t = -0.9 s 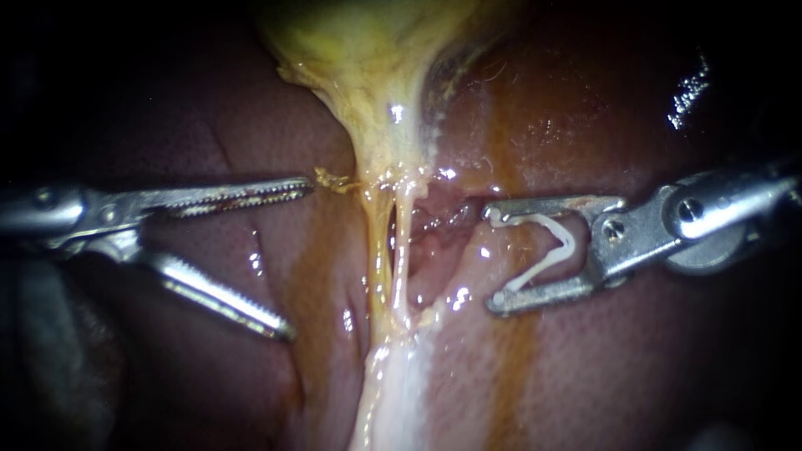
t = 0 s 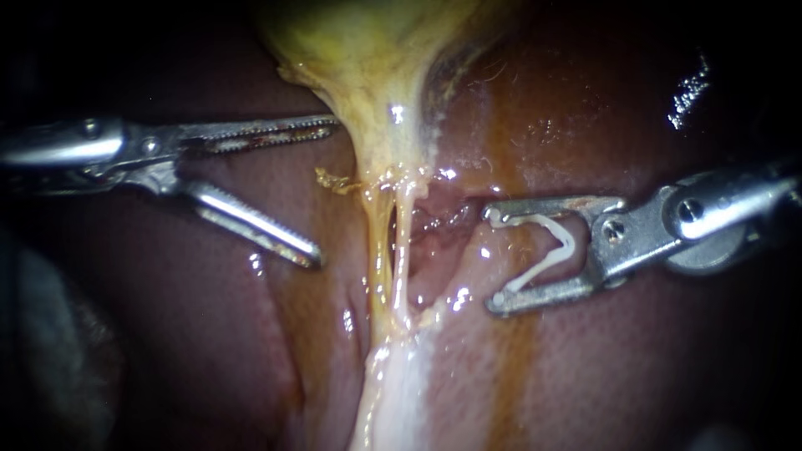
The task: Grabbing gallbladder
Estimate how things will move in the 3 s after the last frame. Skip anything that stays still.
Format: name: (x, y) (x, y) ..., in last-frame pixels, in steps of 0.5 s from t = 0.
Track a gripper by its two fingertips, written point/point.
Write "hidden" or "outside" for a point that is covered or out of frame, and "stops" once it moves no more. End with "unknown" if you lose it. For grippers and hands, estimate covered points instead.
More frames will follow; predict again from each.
left gripper: (342, 121)/(320, 262) (356, 132)/(348, 232) (372, 152)/(372, 204) (381, 170)/(381, 183) (368, 165)/(368, 175) (340, 152)/(339, 161) (321, 125)/(318, 135)

